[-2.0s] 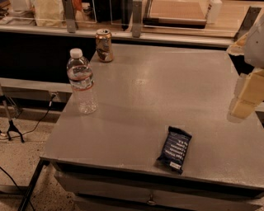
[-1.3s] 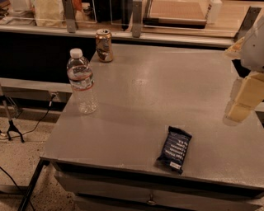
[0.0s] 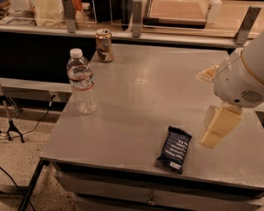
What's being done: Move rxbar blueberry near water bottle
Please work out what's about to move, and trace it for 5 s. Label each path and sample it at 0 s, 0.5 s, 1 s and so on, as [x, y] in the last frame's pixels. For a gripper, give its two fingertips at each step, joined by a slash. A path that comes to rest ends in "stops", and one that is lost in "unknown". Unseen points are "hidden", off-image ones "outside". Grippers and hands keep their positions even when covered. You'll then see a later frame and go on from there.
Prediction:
robot gripper: [197, 77]/[203, 145] [198, 81]/[199, 149] [197, 86]/[194, 153] [192, 96]/[184, 163] [189, 99]/[182, 164] [191, 108]/[186, 171] [192, 112]/[187, 174] [189, 116]/[182, 179] [185, 116]/[179, 180] [182, 116]/[176, 178] [179, 116]/[173, 172]

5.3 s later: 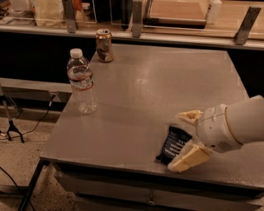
dark blue rxbar snack bar: [174, 148] [174, 144] [173, 141] [172, 140] [174, 137] stops
robot gripper: [177, 117]/[171, 169] [173, 122]/[169, 156] [170, 128]/[167, 150] [168, 134]/[167, 147] [170, 134]/[168, 142] [173, 126]/[171, 142] [182, 108]/[176, 154] [190, 97]/[180, 162] [192, 105]/[175, 163] [189, 105]/[173, 164] [187, 106]/[171, 165]

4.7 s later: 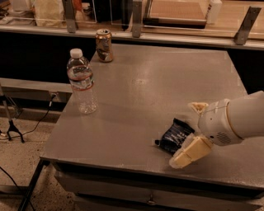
dark blue rxbar snack bar: [175, 136] [175, 136] [174, 136] [174, 136] [173, 137] [172, 138] [172, 138] [173, 136] [174, 127] [173, 111] [156, 100]
robot gripper: [189, 105]/[173, 164] [186, 107]/[170, 165] [184, 108]/[167, 167] [180, 111]/[165, 164] [175, 117]/[164, 157] [172, 120]/[163, 150] [171, 121]/[163, 149] [172, 118]/[164, 146] [174, 110]/[166, 137] [172, 94]/[165, 120] [155, 83]/[149, 109]

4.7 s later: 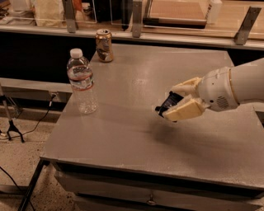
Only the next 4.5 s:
dark blue rxbar snack bar: [172, 106] [148, 97] [132, 94] [121, 96] [114, 98] [109, 102] [106, 103] [107, 105] [108, 108] [108, 108]
robot gripper: [171, 89]/[164, 115] [147, 80]/[142, 106] [130, 78]/[126, 103] [118, 80]/[116, 105] [111, 84]/[109, 108] [105, 87]/[104, 112] [103, 87]/[102, 112] [104, 83]/[103, 116] [108, 75]/[107, 125] [120, 66]/[121, 117]

